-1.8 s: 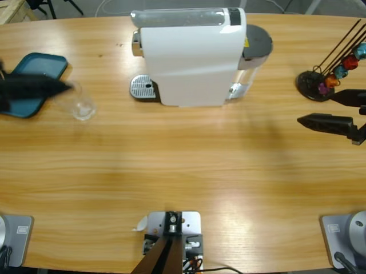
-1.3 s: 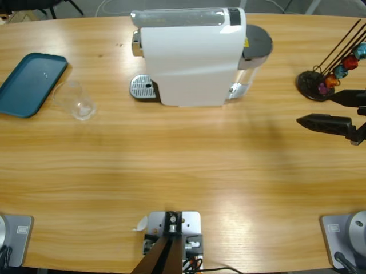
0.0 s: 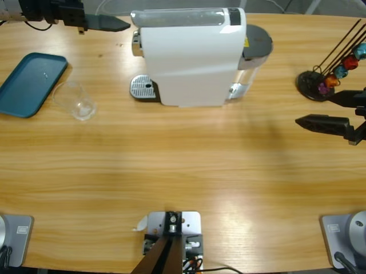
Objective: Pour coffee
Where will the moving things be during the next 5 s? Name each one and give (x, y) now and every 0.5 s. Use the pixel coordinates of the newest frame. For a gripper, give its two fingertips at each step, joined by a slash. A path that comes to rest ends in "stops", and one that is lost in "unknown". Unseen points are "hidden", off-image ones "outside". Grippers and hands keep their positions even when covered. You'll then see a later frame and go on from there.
silver coffee machine lever: (178, 18) (178, 18) (178, 16) (210, 6) (217, 3) stops
robot's left gripper: (116, 23)/outside (121, 9)/(121, 4) (120, 7)/(120, 7) outside outside outside outside/(8, 111) outside/(12, 110) outside/(12, 109) stops
robot's right gripper: (311, 121)/(339, 100) (310, 122)/(338, 101) (312, 120)/(333, 104) (312, 120)/(333, 104) (311, 120)/(338, 101) outside outside (365, 50)/outside (362, 48)/outside outside outside

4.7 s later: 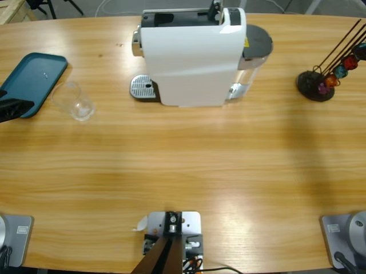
blue coffee capsule: (361, 51) (365, 46) hidden (264, 45) (173, 28) (159, 8) (157, 7) (157, 10) (157, 13) hidden hidden
robot's left gripper: outside/(15, 110) outside/(15, 110) outside/(16, 110) outside/(20, 114) stops
robot's right gripper: outside outside outside (293, 45)/(293, 45) (171, 26)/(171, 26) outside outside (165, 1)/(165, 1) (162, 16)/outside (161, 16)/outside outside

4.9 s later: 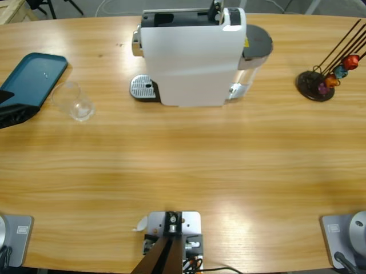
silver coffee machine lever: (217, 3) (217, 3) (215, 3) (207, 3) (198, 2) (188, 4) (180, 15) (178, 18) stops
robot's left gripper: outside/(20, 114) outside/(20, 111) outside/(15, 115) outside/(15, 115) outside/(16, 115) outside/(16, 115) outside/(16, 115) outside/(16, 115) outside/(25, 102) (19, 84)/(50, 94) (35, 87)/(66, 95)
robot's right gripper: outside outside outside outside outside outside (147, 3)/(147, 3) (131, 24)/(161, 3) (254, 99)/(288, 49) (302, 154)/(327, 105) (295, 160)/(320, 114)

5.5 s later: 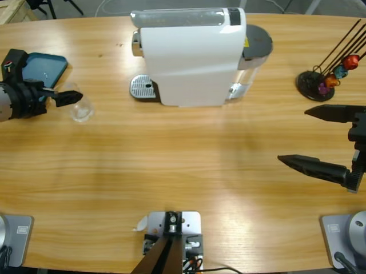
clear glass cup: (73, 102) (73, 102) (82, 93) (104, 82) (127, 71) (136, 68) (137, 72) stops
robot's left gripper: (43, 91)/(73, 98) (60, 95)/(70, 97) (70, 86)/(77, 88) (108, 67)/(114, 72) (131, 55)/(137, 60) (128, 52)/(143, 65) (125, 58)/(144, 76) (106, 54)/(127, 73) outside/(14, 109) outside/(22, 118) outside/(23, 119)
robot's right gripper: (296, 161)/(320, 115) (294, 162)/(319, 117) (293, 159)/(318, 115) (293, 158)/(318, 114) (295, 152)/(321, 111) (296, 151)/(322, 110) (296, 153)/(322, 112) (295, 153)/(322, 112) (297, 141)/(313, 118) (319, 68)/(319, 68) outside

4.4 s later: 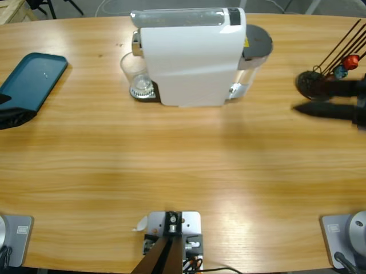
robot's right gripper: (317, 98)/(317, 98) outside outside outside outside outside (241, 2)/(241, 2) (240, 2)/(240, 2) (236, 6)/(236, 6) outside outside

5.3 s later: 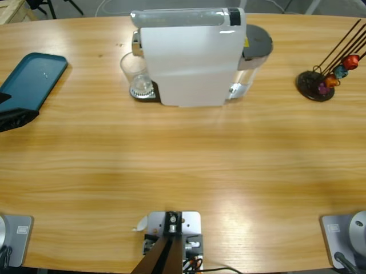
robot's left gripper: outside/(20, 118) outside/(21, 118) outside/(21, 119) outside/(21, 118) outside/(22, 118) outside/(22, 118) outside/(22, 118) outside/(23, 115) (65, 61)/(89, 83) (110, 60)/(131, 81) (120, 54)/(141, 74)
robot's right gripper: outside outside (344, 45)/outside (323, 119)/(351, 77) (324, 127)/(353, 85) (325, 129)/(354, 87) (327, 129)/(357, 87) (321, 125)/(351, 87) (308, 115)/(341, 82) (304, 117)/(337, 84) (304, 117)/(336, 84)

